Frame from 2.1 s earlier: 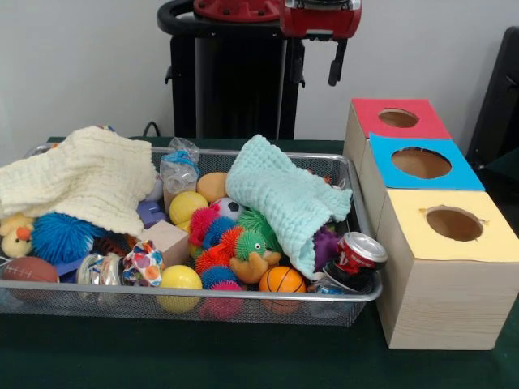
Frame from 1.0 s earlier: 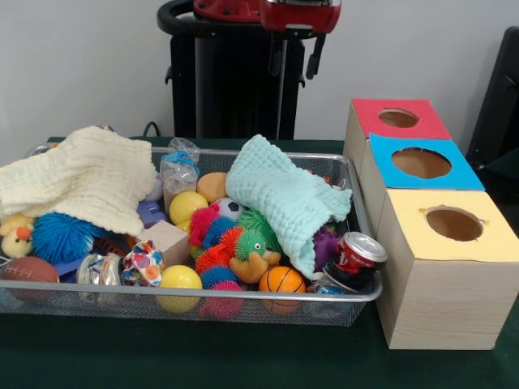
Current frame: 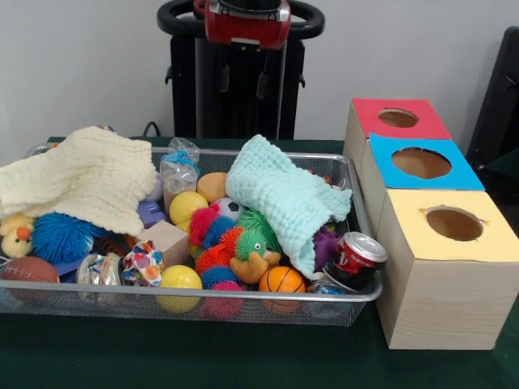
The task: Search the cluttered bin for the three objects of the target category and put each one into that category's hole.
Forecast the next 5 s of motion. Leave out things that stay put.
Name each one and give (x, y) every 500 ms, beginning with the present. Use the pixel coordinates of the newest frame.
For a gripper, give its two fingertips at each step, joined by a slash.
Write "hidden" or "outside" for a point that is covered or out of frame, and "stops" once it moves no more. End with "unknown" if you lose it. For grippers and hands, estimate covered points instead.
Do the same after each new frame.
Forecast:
gripper: (254, 91)/(224, 89) (243, 104)/(212, 101) (229, 116)/(199, 114) (216, 124)/(187, 122) (213, 129)/(185, 128) (215, 138)/(186, 138) (211, 146)/(183, 146) (200, 147)/(173, 147) (164, 145)/(138, 144) (160, 149)/(133, 148) (177, 148)/(150, 147)

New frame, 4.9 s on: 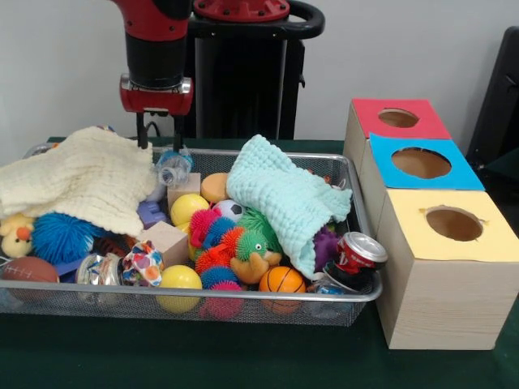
clear plastic bottle with blue label: (174, 165) (188, 152) (193, 152) (188, 156) (191, 157) (216, 144) (247, 124) (273, 112) (299, 107) (320, 103) (340, 98)
gripper: (172, 148)/(146, 148) (193, 145)/(167, 146) (197, 146)/(174, 147) (191, 148)/(191, 148) (196, 148)/(196, 148) (222, 135)/(222, 135) (254, 111)/(254, 111) (277, 96)/(277, 96) (304, 93)/(304, 93) (324, 92)/(324, 92) (343, 91)/(343, 91)

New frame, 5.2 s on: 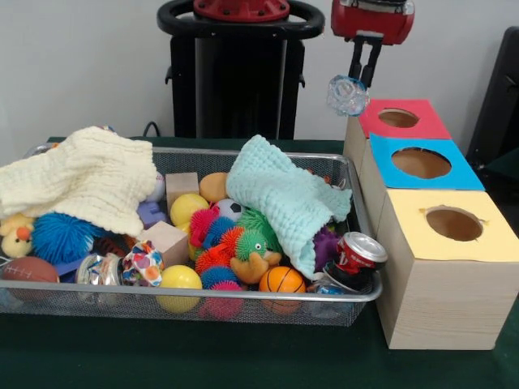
clear plastic bottle with blue label: (348, 96) (362, 80) (363, 61) (354, 49) (343, 59) (386, 71) (446, 78) (489, 78) (493, 80) (491, 82) (495, 100)
gripper: (348, 89)/(348, 89) (370, 75)/(370, 75) (371, 56)/(371, 56) (366, 44)/(366, 44) (356, 53)/(356, 53) (372, 72)/(372, 72) (442, 79)/(442, 79) (500, 81)/(500, 81) (502, 81)/(502, 81) (498, 83)/(498, 83) (506, 99)/(506, 99)

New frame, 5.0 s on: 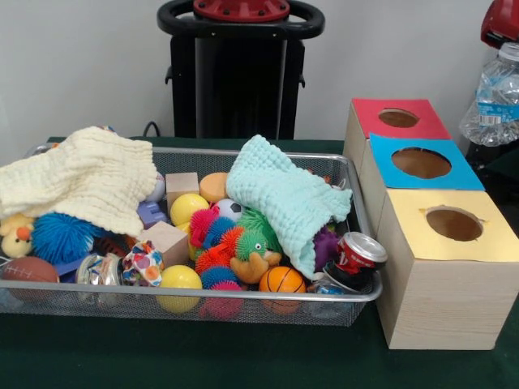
clear plastic bottle with blue label: (495, 100) (483, 101) (454, 97) (430, 96) (414, 97) (416, 107) (423, 116) (433, 130) (436, 146) (429, 156) (412, 155)
gripper: (506, 102)/(506, 102) (497, 105)/(497, 105) (459, 102)/(459, 102) (432, 98)/(432, 98) (422, 102)/(422, 102) (423, 112)/(423, 112) (430, 120)/(430, 120) (439, 131)/(439, 131) (442, 151)/(442, 151) (435, 164)/(435, 164) (414, 161)/(414, 161)

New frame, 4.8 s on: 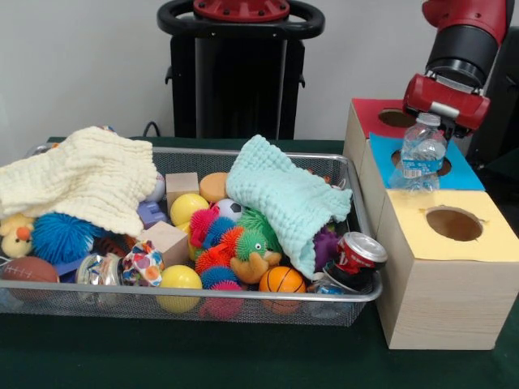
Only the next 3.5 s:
clear plastic bottle with blue label: (420, 156) (401, 152) (409, 147) (433, 143) (434, 143) (430, 145) stops
gripper: (423, 164)/(423, 164) (404, 158)/(404, 158) (405, 154)/(405, 154) (439, 149)/(439, 149) (440, 150)/(440, 150) (430, 156)/(430, 156) (430, 158)/(430, 158) (428, 154)/(428, 154)

